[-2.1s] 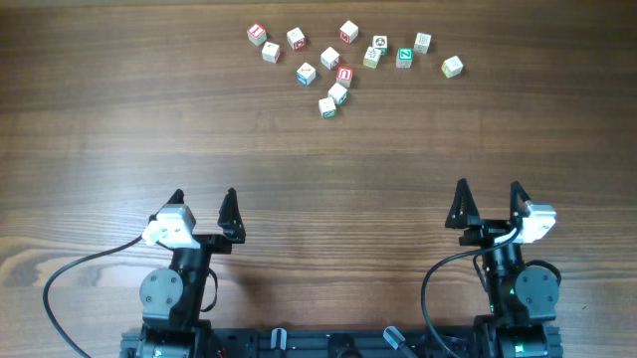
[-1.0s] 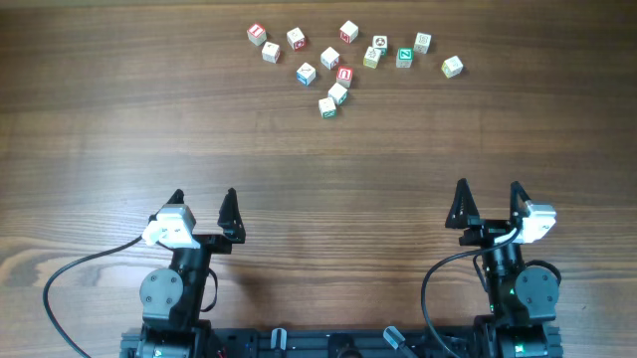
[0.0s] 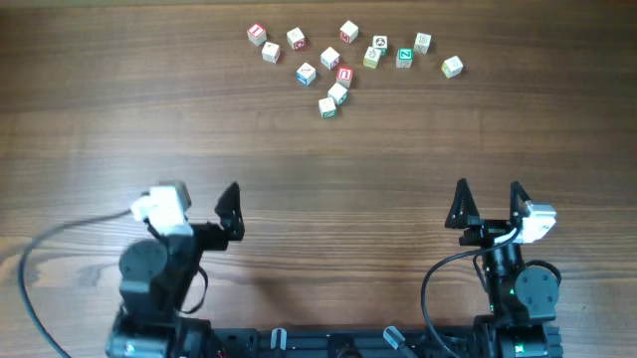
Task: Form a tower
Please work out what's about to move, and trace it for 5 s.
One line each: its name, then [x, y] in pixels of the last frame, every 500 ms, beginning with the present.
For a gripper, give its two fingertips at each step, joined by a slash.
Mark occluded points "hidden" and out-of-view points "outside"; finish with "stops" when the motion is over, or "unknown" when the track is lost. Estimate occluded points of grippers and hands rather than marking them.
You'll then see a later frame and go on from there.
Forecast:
white block with green lettering: [327, 107] [327, 107] [327, 107] [327, 107] [327, 107] [327, 107] [327, 107] [327, 107] [336, 118] hidden hidden
left gripper: [180, 182]/[236, 182] [232, 142]/[254, 145] [253, 102]/[271, 114] [269, 75]/[283, 90] [269, 53]/[282, 68] [272, 45]/[287, 56] [296, 77]/[312, 81] [320, 108]/[336, 105] [327, 119]/[346, 117] [326, 137]/[345, 137] [320, 138]/[339, 138]

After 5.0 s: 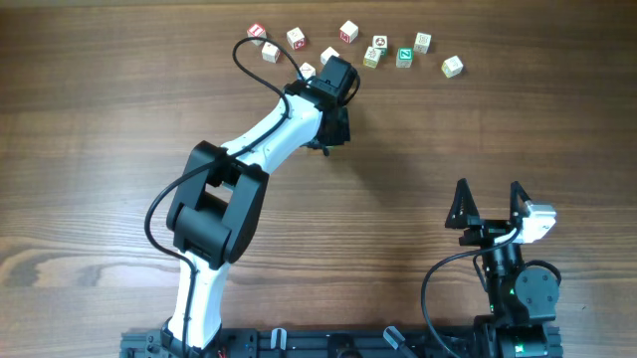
red letter U block: hidden hidden [344, 77] [344, 77] [344, 77] [344, 77] [344, 77] hidden hidden [356, 95] [337, 114]
left gripper: [320, 138]/[339, 138] [320, 140]/[340, 140] [302, 107]/[334, 107] [193, 176]/[221, 165] [151, 250]/[177, 235] [142, 271]/[170, 257] stops
right gripper: [463, 179]/[516, 182] [463, 179]/[516, 182] [463, 179]/[516, 182] [457, 181]/[499, 183] [434, 190]/[464, 190] [415, 137]/[437, 128] [397, 77]/[415, 65] [369, 77]/[387, 70] [341, 77]/[359, 76] [344, 89]/[362, 89] [328, 112]/[346, 112]

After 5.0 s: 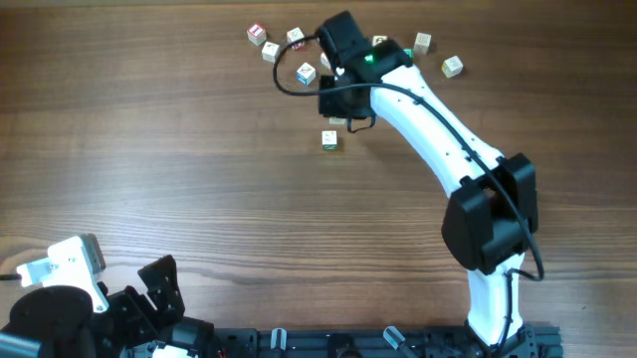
red letter U block: [337, 114] hidden hidden hidden hidden [325, 137] [322, 142] hidden hidden hidden hidden
right gripper: [328, 112]/[346, 112] [325, 119]/[343, 119] [322, 126]/[340, 126] [320, 129]/[338, 129] [318, 132]/[336, 132] [317, 136]/[335, 136] [314, 140]/[331, 140] [308, 141]/[325, 142] [310, 146]/[328, 146] [311, 147]/[328, 147] [298, 141]/[337, 142]

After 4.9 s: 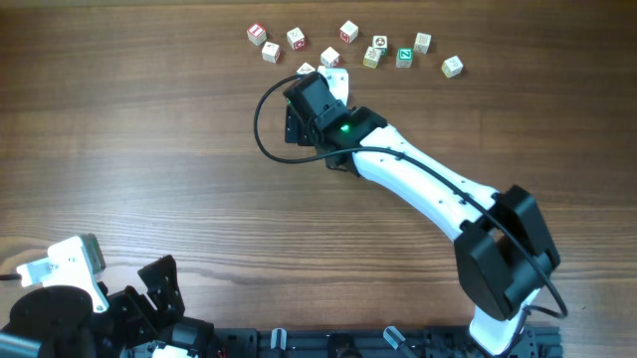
right gripper: [297, 139]/[336, 141] [306, 146]/[338, 146] [315, 150]/[333, 150] [315, 150]/[333, 150] [315, 149]/[333, 149] [314, 149]/[333, 149] [313, 149]/[332, 149] [315, 146]/[333, 146] [320, 137]/[338, 138] stops

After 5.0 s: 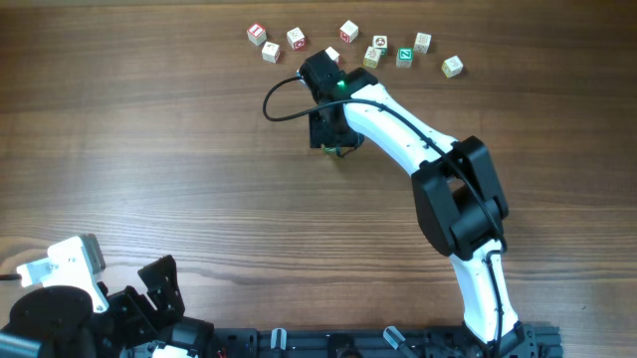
right gripper: [320, 138]/[339, 138] [320, 138]/[339, 138] [320, 139]/[338, 139] [320, 140]/[339, 140] [317, 140]/[342, 140] [309, 128]/[354, 128] [323, 68]/[363, 68] [326, 100]/[348, 92] [337, 94]/[355, 92] [326, 112]/[344, 111] [321, 123]/[339, 123]

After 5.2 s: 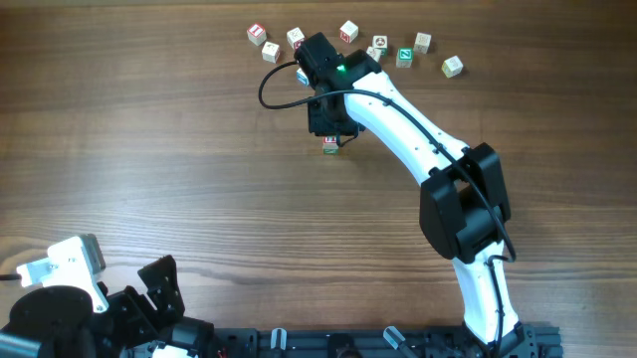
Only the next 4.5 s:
right gripper: [320, 126]/[338, 126] [319, 127]/[337, 127] [319, 126]/[337, 126] [319, 132]/[338, 131] [320, 137]/[338, 136] [315, 135]/[343, 134] [310, 133]/[348, 132] [306, 130]/[353, 130] [315, 141]/[351, 143] [324, 152]/[348, 156]

